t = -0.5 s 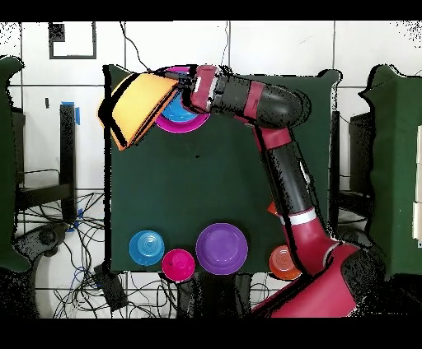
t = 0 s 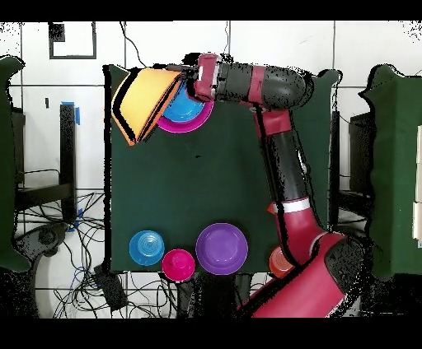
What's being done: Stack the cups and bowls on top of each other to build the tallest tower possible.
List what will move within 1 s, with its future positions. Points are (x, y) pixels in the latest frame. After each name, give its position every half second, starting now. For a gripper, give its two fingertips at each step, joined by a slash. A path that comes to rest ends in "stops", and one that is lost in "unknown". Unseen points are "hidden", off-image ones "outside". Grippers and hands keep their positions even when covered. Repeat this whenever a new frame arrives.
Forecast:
orange bowl: (148, 103) (157, 95) (161, 92)
gripper: (168, 72)/(168, 72) (178, 61)/(178, 61) (187, 58)/(187, 58)

